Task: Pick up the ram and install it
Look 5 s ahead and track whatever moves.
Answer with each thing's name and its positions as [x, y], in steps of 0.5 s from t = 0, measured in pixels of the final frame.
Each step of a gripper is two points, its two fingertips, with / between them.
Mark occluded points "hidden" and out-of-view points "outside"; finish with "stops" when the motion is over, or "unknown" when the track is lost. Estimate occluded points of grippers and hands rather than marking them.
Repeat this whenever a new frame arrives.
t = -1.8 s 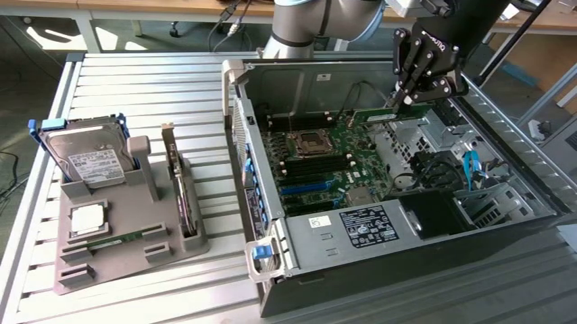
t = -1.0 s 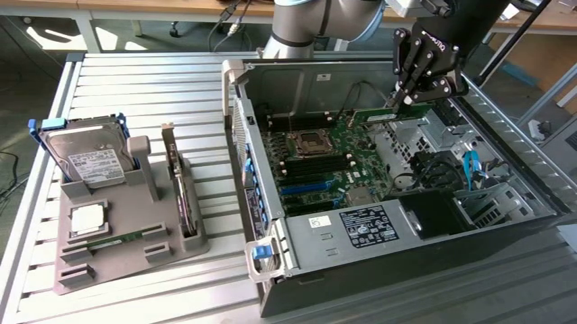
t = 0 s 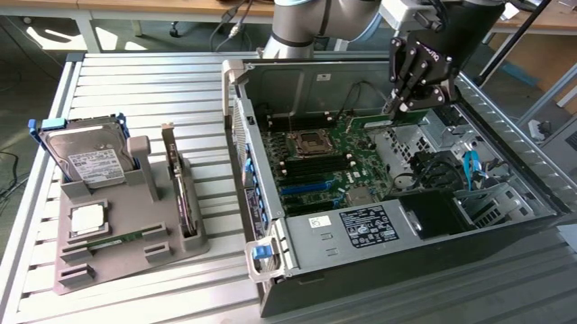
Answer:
green RAM stick: [389, 120] [382, 124] [376, 129] [369, 133] [363, 138] [358, 140] [354, 142] [350, 145] [345, 147] [341, 146] [337, 145]
black two-finger gripper: [394, 118]/[391, 113] [388, 122]/[385, 118] [381, 127]/[379, 122] [375, 131]/[373, 127] [368, 136]/[366, 131] [363, 138]/[362, 134] [359, 141]/[357, 137] [355, 143]/[353, 139] [351, 145]/[349, 141] [346, 144]/[344, 141] [343, 144]/[341, 140]

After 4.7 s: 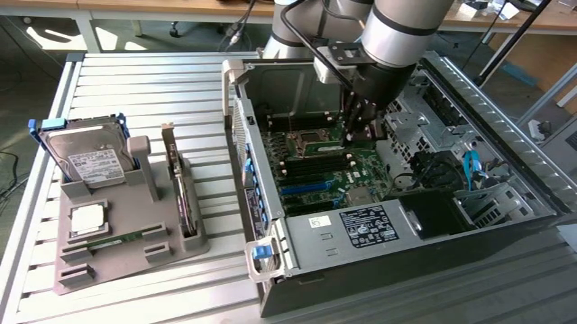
green RAM stick: [339, 146] [336, 145] [334, 147] [331, 149] [329, 152] [327, 155] [325, 157] [324, 160] stops
black two-finger gripper: [344, 144]/[343, 140] [342, 143]/[340, 140] [339, 145]/[338, 141] [337, 148]/[335, 144] [335, 150]/[334, 147] [333, 153]/[332, 150] [331, 156]/[330, 153] [329, 159]/[328, 155] stops

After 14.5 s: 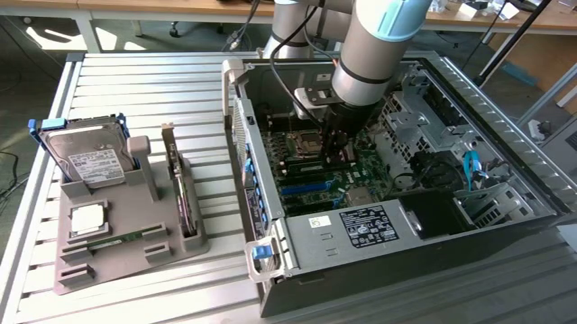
black two-finger gripper: [325, 166]/[323, 157] [327, 162]/[324, 152] [328, 158]/[325, 148] [330, 153]/[327, 143] [331, 148]/[328, 139] [333, 144]/[330, 134] [339, 143]/[336, 134] [349, 142]/[346, 132] [352, 142]/[349, 132] stops

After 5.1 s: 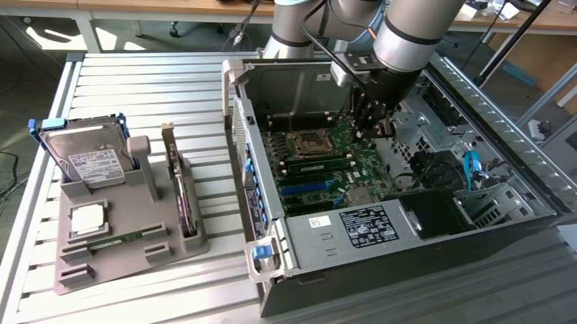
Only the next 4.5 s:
black two-finger gripper: [354, 141]/[351, 131] [352, 145]/[349, 135] [350, 147]/[348, 138] [348, 149]/[347, 143] [349, 150]/[347, 147] [349, 152]/[348, 149] stops

